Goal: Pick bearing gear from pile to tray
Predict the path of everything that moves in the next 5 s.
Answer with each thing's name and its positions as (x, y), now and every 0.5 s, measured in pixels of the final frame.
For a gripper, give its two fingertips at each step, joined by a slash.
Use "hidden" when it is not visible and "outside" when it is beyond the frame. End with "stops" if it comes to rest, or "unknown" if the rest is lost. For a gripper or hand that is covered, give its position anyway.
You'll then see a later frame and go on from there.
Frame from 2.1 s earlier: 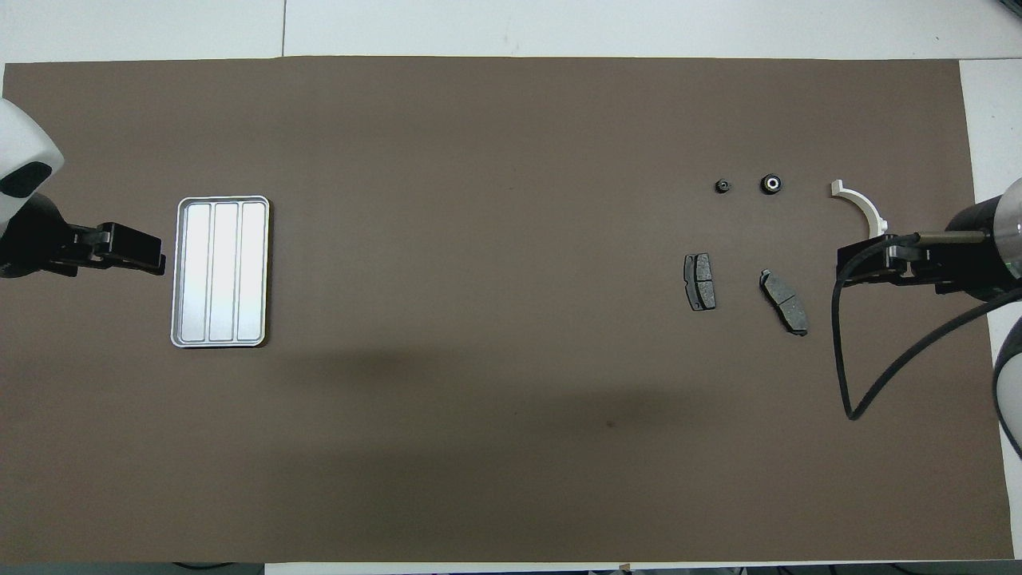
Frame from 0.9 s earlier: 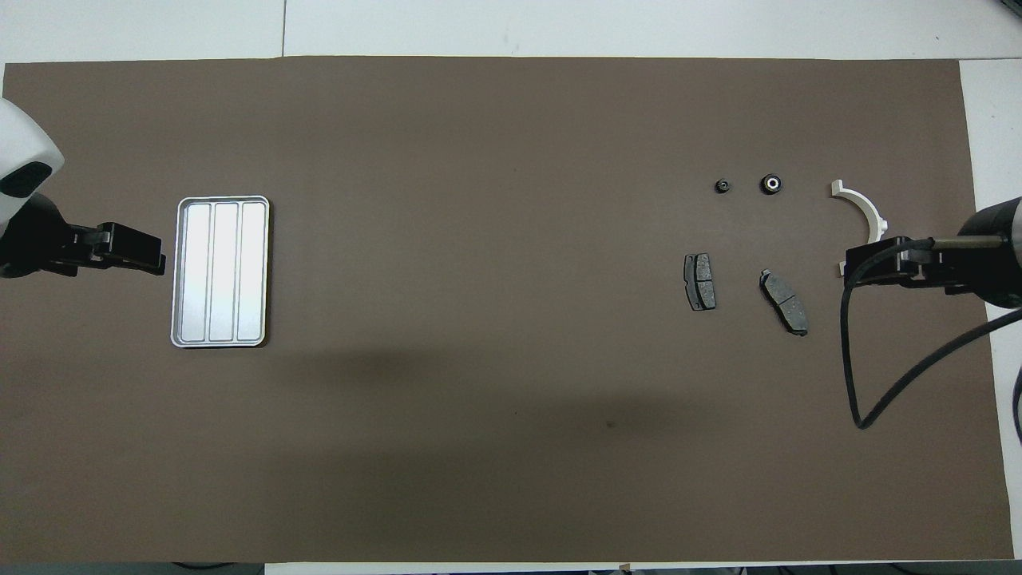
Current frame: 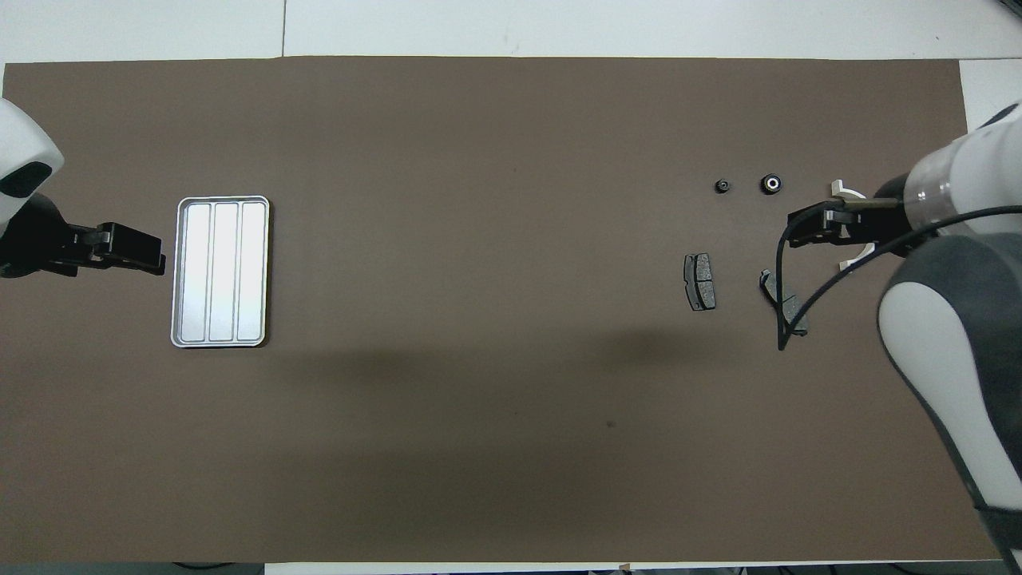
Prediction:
robot's right gripper: (873, 244)/(794, 238) (792, 211)/(731, 202) (769, 199)/(714, 187) (755, 192)/(707, 178) (746, 192)/(706, 177) (728, 185)/(715, 180) (737, 191)/(723, 187) (744, 192)/(727, 187) (573, 248)/(559, 237) (496, 282)/(484, 271) (469, 292)/(459, 282)

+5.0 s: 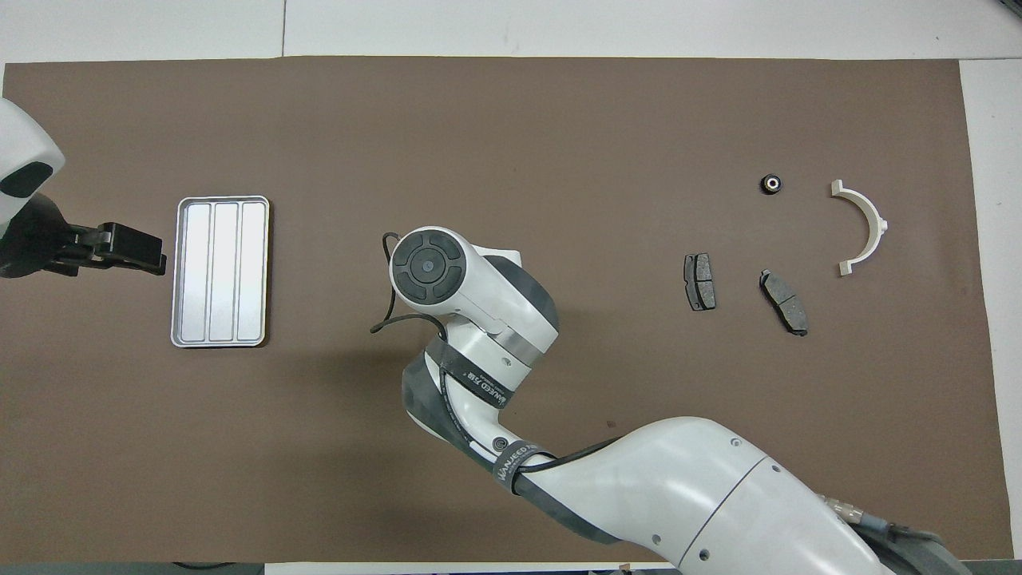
small black bearing gear: hidden hidden hidden (455, 289) (455, 289) (455, 289) hidden hidden hidden (188, 235) (180, 270)
robot's left gripper: (156, 263)/(73, 265) (156, 262)/(73, 264) (148, 267)/(64, 272) (227, 267)/(146, 273) (419, 256)/(359, 265) (461, 257)/(406, 269) (482, 271)/(429, 283) (476, 280)/(435, 289) (435, 258)/(421, 261) (166, 231)/(149, 231) (196, 276)/(181, 276)
robot's right gripper: (469, 293)/(459, 283) (464, 289)/(454, 280) (488, 289)/(461, 263) (647, 213)/(589, 184) (808, 179)/(746, 170) (808, 188)/(753, 175) (788, 190)/(741, 175) (774, 183)/(756, 177) (784, 193)/(764, 187) (702, 222)/(677, 212) (525, 275)/(506, 259)

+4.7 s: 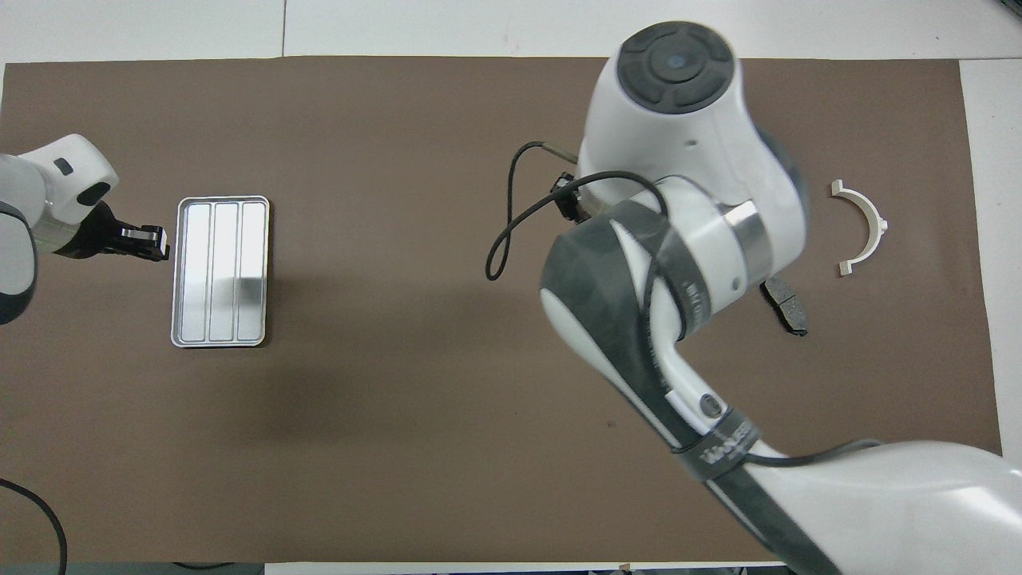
small black bearing gear: (160, 256) (191, 279) (210, 294) stops
robot's left gripper: (161, 251)/(146, 250) (200, 280)/(185, 279) (209, 288)/(195, 288) (217, 293)/(203, 292) (234, 284)/(187, 282) (366, 237)/(300, 247) (484, 259)/(427, 269) (481, 247)/(426, 258) (485, 255)/(432, 265) (488, 261)/(437, 271) (471, 259)/(450, 263)
robot's right gripper: (610, 248)/(588, 234) (503, 281)/(486, 265) (478, 275)/(463, 261) (478, 276)/(464, 261) (538, 262)/(498, 220) (688, 205)/(626, 177) (823, 171)/(751, 165) (841, 171)/(769, 170) (914, 189)/(834, 190) (987, 259)/(890, 262) (982, 278)/(885, 280)

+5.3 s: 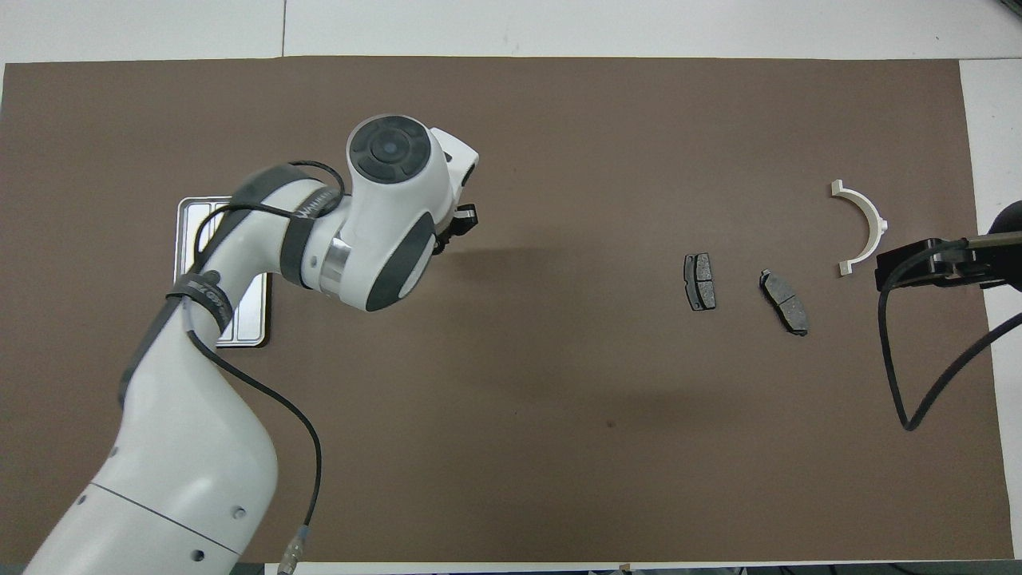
larger black bearing gear with silver centre: hidden (156, 209) (188, 236) (209, 251) (218, 255) stops
robot's left gripper: (441, 235)/(420, 239) (178, 185)/(152, 186) (206, 234)/(185, 233) (216, 242)/(195, 242) (223, 247)/(203, 246) (225, 248)/(204, 247) (239, 247)/(201, 245) (199, 214)/(132, 216) (100, 255)/(11, 265) (158, 269)/(74, 276) (160, 274)/(76, 280)

